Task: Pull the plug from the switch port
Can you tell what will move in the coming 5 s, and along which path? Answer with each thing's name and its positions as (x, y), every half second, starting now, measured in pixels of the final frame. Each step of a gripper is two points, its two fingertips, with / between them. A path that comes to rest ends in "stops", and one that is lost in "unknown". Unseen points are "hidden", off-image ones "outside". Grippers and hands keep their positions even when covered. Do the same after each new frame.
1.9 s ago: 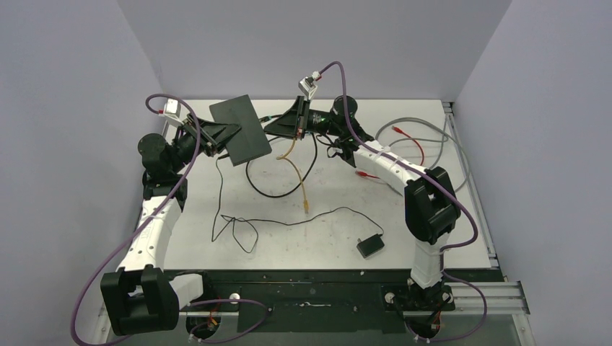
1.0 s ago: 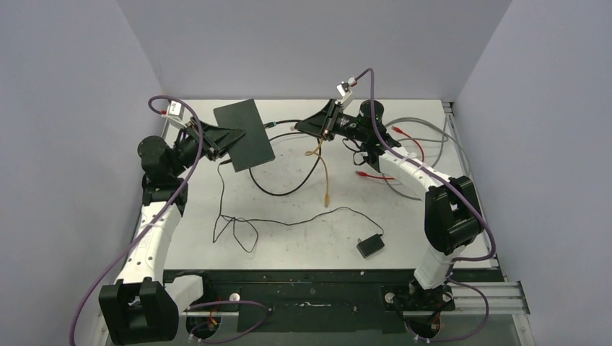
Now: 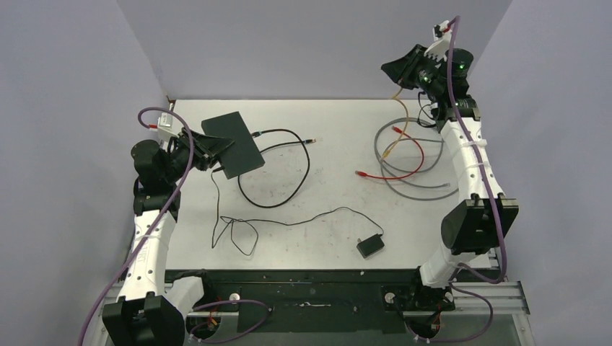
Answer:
black network switch: (232, 145) (242, 148) (251, 150) (259, 147) (266, 143) (269, 145) stops
orange ethernet cable: (400, 124) (402, 131) (405, 138) stops
black ethernet cable: (277, 165) (280, 170) (283, 175) (294, 174) (307, 171) (310, 172) (312, 173) (311, 174) (313, 175) (317, 177) (320, 179)
robot's left gripper: (231, 143)/(232, 139) (232, 143)/(233, 139) (248, 149)/(249, 144) (265, 144)/(266, 141) (267, 140)/(268, 139) (270, 143)/(270, 143) stops
robot's right gripper: (382, 67)/(385, 68) (384, 95)/(388, 96) (372, 102)/(394, 108) (330, 101)/(349, 100) (323, 125)/(333, 123) (300, 148)/(304, 142) (290, 157)/(293, 151) (288, 155)/(290, 149) (289, 151)/(289, 148) (290, 153)/(290, 152) (295, 150)/(294, 149)

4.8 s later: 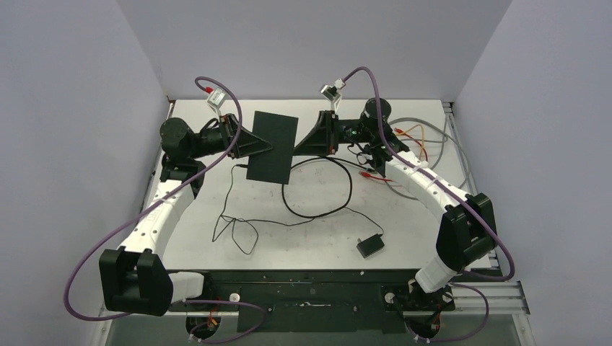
black network switch: (273, 148) (273, 145) (273, 144) (273, 141) (266, 137) (264, 137) (263, 138) (264, 144) (265, 149) (266, 153) (267, 155)
robot's left gripper: (272, 143)/(272, 144) (272, 141)/(271, 141) (272, 140)/(271, 138) (272, 138)/(271, 137) (263, 132)/(262, 131) (263, 134)/(263, 133) (263, 134)/(263, 133) (263, 139)/(262, 135) (263, 145)/(262, 139) (266, 153)/(266, 148) (267, 153)/(266, 148)
robot's right gripper: (294, 151)/(294, 150) (296, 147)/(295, 145) (298, 145)/(298, 143) (300, 144)/(301, 142) (309, 131)/(312, 131) (293, 128)/(298, 128) (289, 135)/(292, 135) (293, 124)/(300, 127) (292, 134)/(301, 143) (289, 140)/(294, 151) (287, 146)/(290, 153)

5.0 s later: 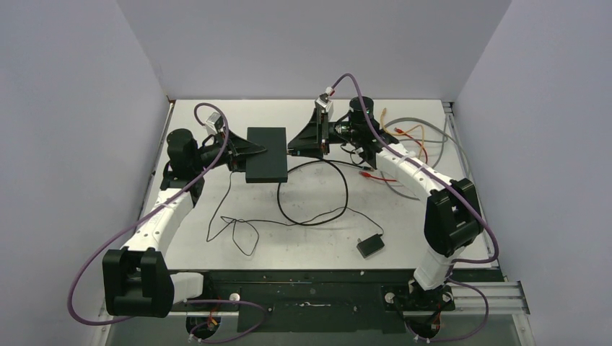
black network switch: (267, 155) (266, 155) (266, 154) (265, 150) (266, 148) (258, 142) (242, 134) (251, 146) (259, 155) (265, 154) (269, 152)
black ethernet cable: (316, 183) (318, 185) (319, 186) (319, 185) (320, 184) (323, 184) (328, 185) (334, 180) (362, 138) (376, 119) (367, 140)
robot's left gripper: (267, 153)/(266, 148) (267, 153)/(266, 148) (267, 153)/(266, 148) (266, 148)/(265, 143) (266, 145)/(265, 140) (266, 144)/(265, 139) (243, 130)/(241, 126) (251, 145)/(251, 141) (260, 155)/(261, 151) (264, 152)/(265, 148) (268, 148)/(269, 144)
robot's right gripper: (288, 147)/(290, 153) (288, 149)/(289, 153) (288, 149)/(288, 152) (288, 145)/(288, 147) (290, 143)/(290, 144) (292, 143)/(293, 143) (312, 148)/(314, 149) (316, 138)/(318, 139) (356, 56)/(358, 57) (393, 39)/(396, 40) (373, 93)/(377, 95)

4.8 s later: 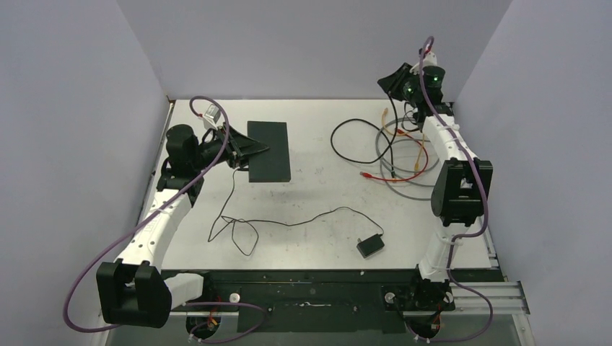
black network switch: (269, 152) (270, 151) (271, 151) (274, 149) (277, 147) (275, 140) (286, 169) (297, 188) (295, 200) (294, 200) (292, 193)
black power adapter with thin cord: (290, 224) (290, 224) (290, 224) (291, 223) (293, 223) (292, 222) (294, 229) (297, 234) (300, 237) stops
robot's left gripper: (267, 150)/(268, 146) (268, 148)/(269, 144) (269, 149)/(270, 145) (274, 151)/(275, 147) (276, 145)/(276, 141) (275, 138)/(276, 134) (254, 160)/(268, 151) (266, 181)/(280, 181) (280, 191)/(285, 191) (283, 196)/(289, 195) (288, 191)/(289, 191)
robot's right gripper: (379, 82)/(382, 83) (374, 94)/(391, 102) (372, 80)/(394, 91) (320, 112)/(332, 125) (282, 124)/(287, 136) (284, 125)/(285, 129) (293, 155)/(296, 155) (295, 182)/(298, 180) (291, 187)/(294, 185) (287, 182)/(288, 180) (289, 175)/(290, 173)

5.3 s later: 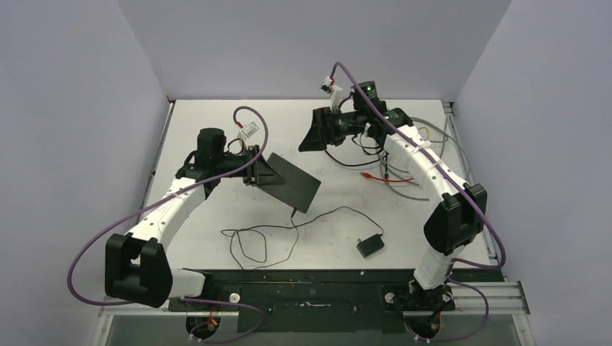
black network switch: (288, 183) (260, 153) (255, 149) (252, 148) (249, 151) (244, 155) (233, 157) (230, 164) (229, 168) (234, 176) (247, 183)
black power adapter with thin cord: (301, 236) (307, 224) (306, 223) (306, 223) (306, 224) (306, 226) (305, 229) (308, 222) (323, 200) (349, 177) (350, 183)
robot's left gripper: (282, 181)/(284, 180) (252, 152)/(255, 148) (248, 151)/(249, 145) (246, 150)/(248, 145) (242, 154)/(243, 148) (240, 159)/(241, 154) (222, 158)/(224, 153) (227, 167)/(230, 161) (227, 172)/(230, 167) (229, 177)/(233, 172) (244, 186)/(248, 182)
robot's right gripper: (298, 150)/(311, 144) (291, 158)/(311, 147) (270, 187)/(286, 173) (279, 177)/(281, 176) (275, 182)/(276, 181) (271, 192)/(272, 190) (260, 210)/(261, 208) (276, 176)/(277, 174) (337, 107)/(339, 106) (389, 57)/(392, 56) (342, 105)/(344, 104)

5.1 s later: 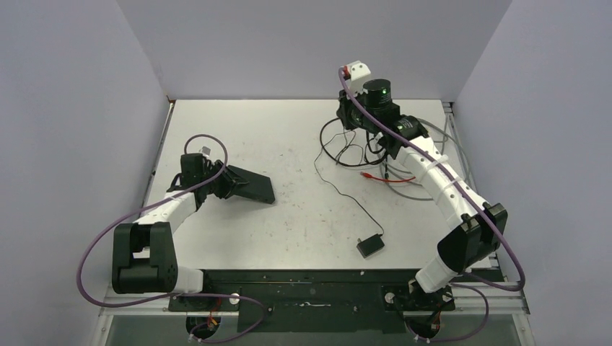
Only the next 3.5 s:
black network switch: (249, 184) (254, 195) stops
robot's left gripper: (244, 186)/(248, 182) (230, 206)/(247, 189) (219, 198)/(239, 181) (207, 181)/(227, 164) (178, 187)/(198, 165) (176, 197)/(201, 182) (181, 191)/(206, 179) (196, 182)/(223, 176)
robot's right gripper: (339, 112)/(341, 111) (329, 145)/(331, 144) (330, 177)/(342, 172) (341, 178)/(366, 170) (359, 174)/(386, 170) (387, 170)/(415, 174) (409, 185)/(435, 194) (404, 178)/(430, 186)

